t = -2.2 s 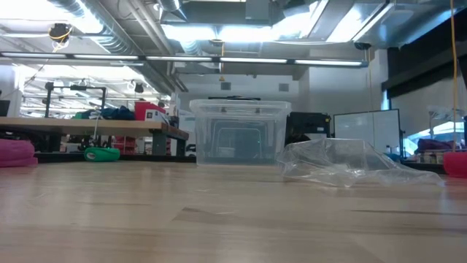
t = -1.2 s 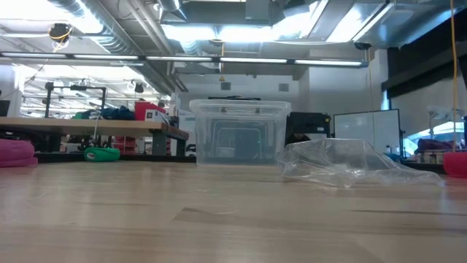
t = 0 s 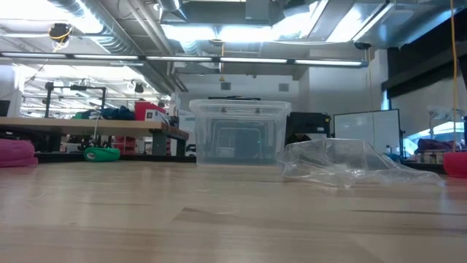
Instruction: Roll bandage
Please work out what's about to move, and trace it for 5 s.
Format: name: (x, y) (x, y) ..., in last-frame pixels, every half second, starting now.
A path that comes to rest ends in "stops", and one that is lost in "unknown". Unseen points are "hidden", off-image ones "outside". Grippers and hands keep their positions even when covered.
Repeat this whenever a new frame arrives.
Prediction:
green bandage: hidden (320, 12) (378, 30) hidden hidden hidden hidden hidden hidden hidden hidden

